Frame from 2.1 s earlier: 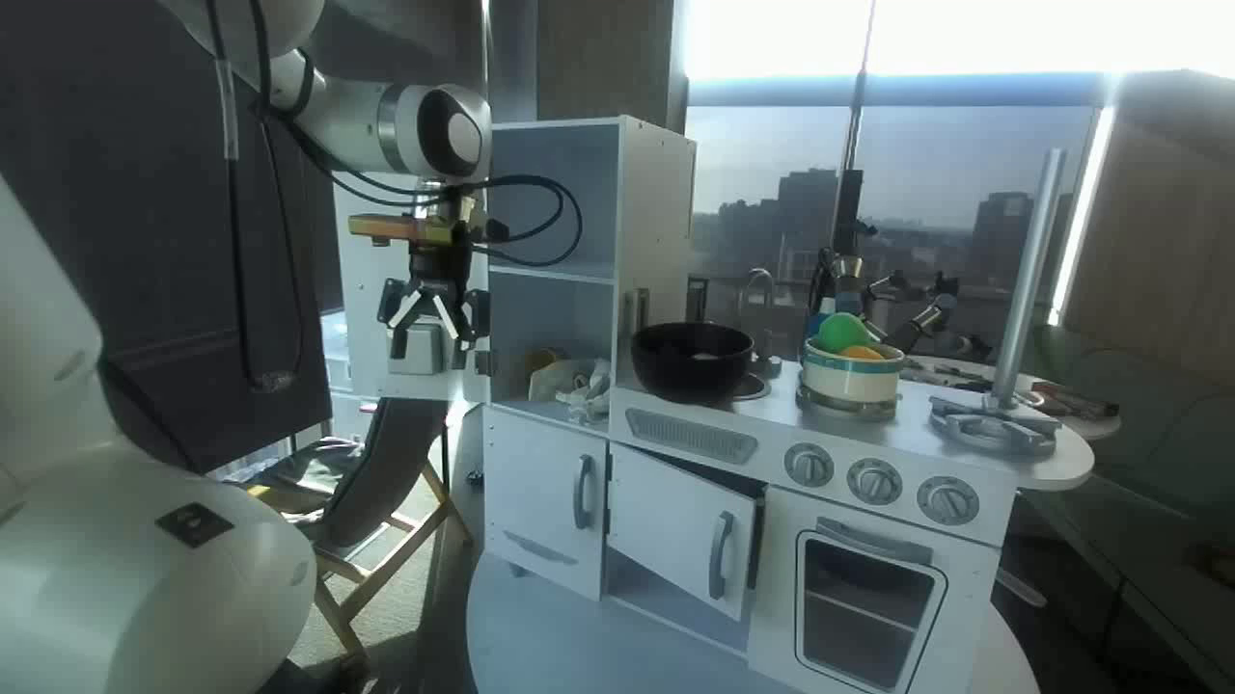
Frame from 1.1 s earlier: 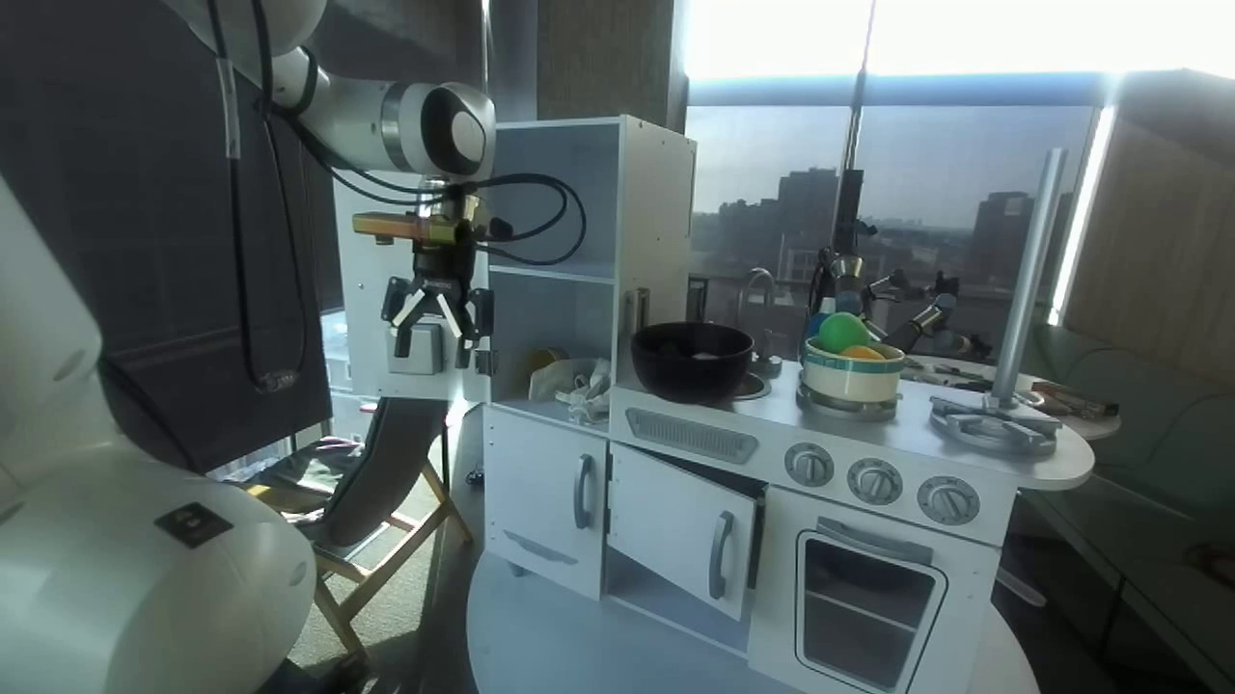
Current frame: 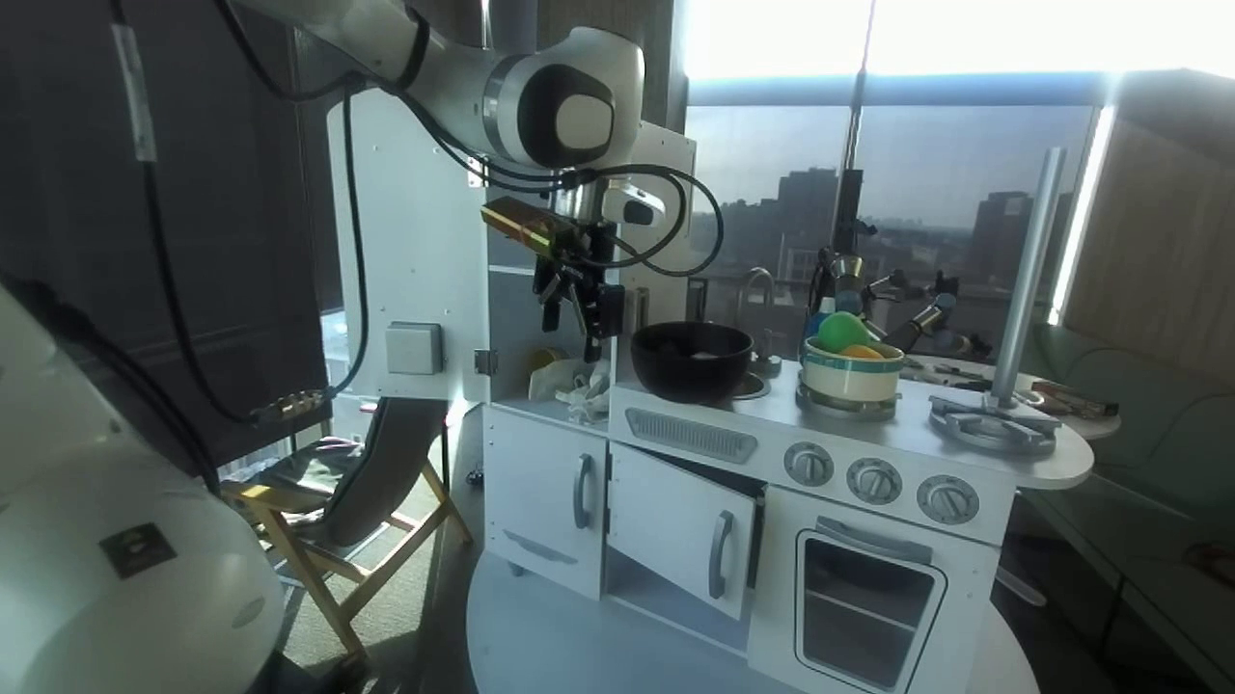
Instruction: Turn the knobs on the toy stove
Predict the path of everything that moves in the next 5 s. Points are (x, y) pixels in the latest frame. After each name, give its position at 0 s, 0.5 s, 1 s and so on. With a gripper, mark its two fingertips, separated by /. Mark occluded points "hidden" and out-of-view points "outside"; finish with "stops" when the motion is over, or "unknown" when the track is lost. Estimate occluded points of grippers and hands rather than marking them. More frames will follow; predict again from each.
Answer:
gripper: (590, 360)/(550, 333) (642, 395)/(607, 360) (669, 450)/(638, 407) (704, 497)/(673, 448) (736, 518)/(707, 464) (754, 520)/(722, 468) (778, 530)/(740, 479) (767, 524)/(730, 473) (766, 524)/(730, 473) (789, 502)/(764, 445) (833, 524)/(826, 455)

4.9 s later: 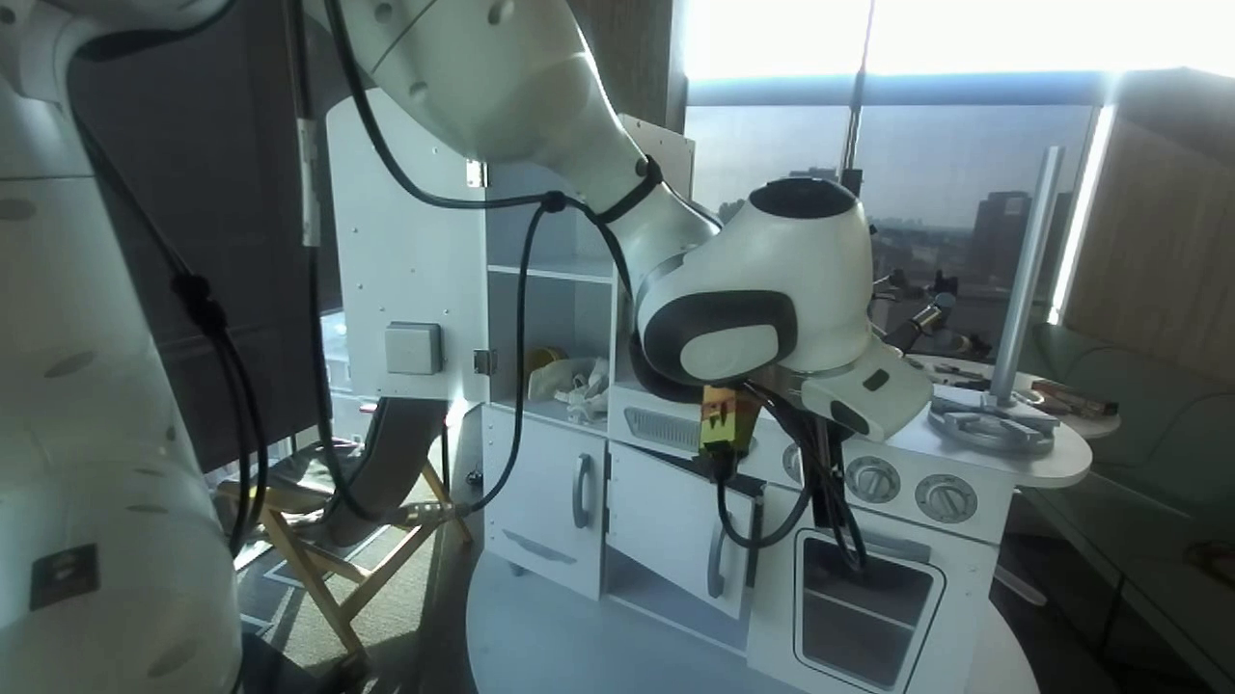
gripper: (828, 523)/(818, 455) (873, 538)/(886, 471) (895, 551)/(930, 488) (892, 465)/(931, 402) (900, 489)/(938, 425) (904, 500)/(950, 438) (900, 507)/(966, 454) (874, 517)/(940, 472) (885, 535)/(957, 497) (904, 536)/(979, 501) (914, 527)/(994, 497)

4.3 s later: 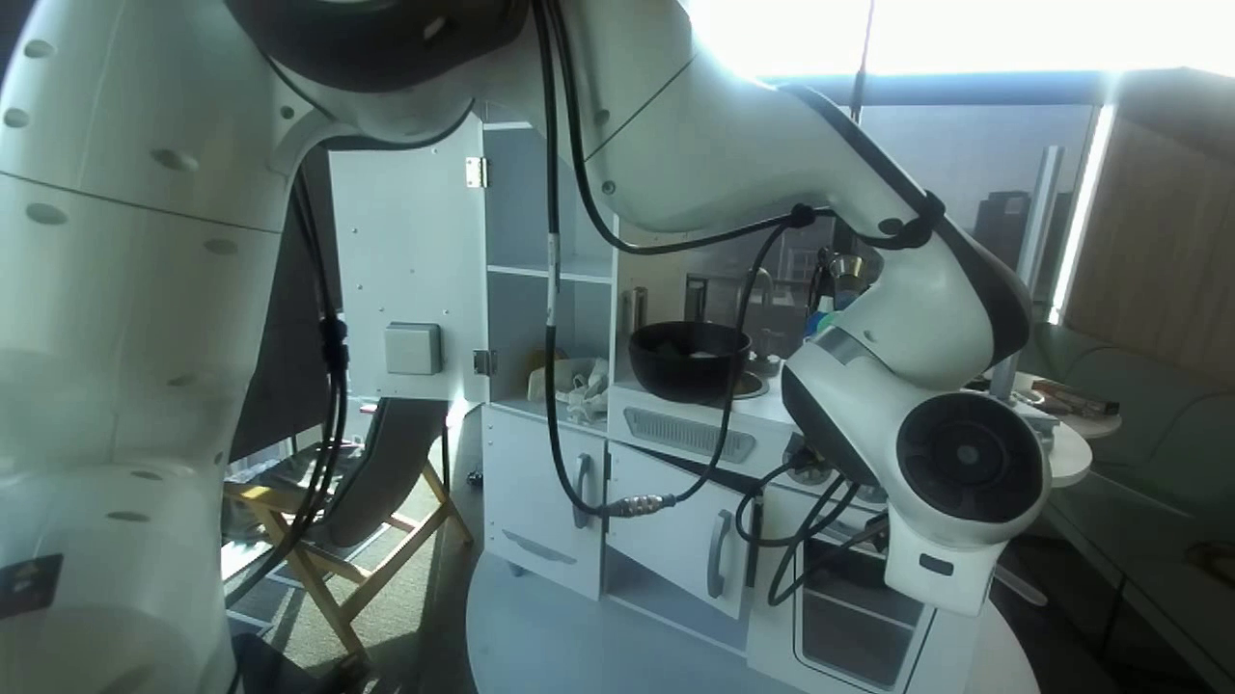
gripper: (898, 533)/(972, 497) (913, 533)/(991, 502) (914, 523)/(995, 495) (911, 529)/(993, 504) (901, 524)/(984, 505) (899, 518)/(972, 501) (926, 512)/(962, 504) (938, 512)/(961, 504) (938, 511)/(958, 501) (939, 511)/(953, 495) (936, 511)/(942, 491)

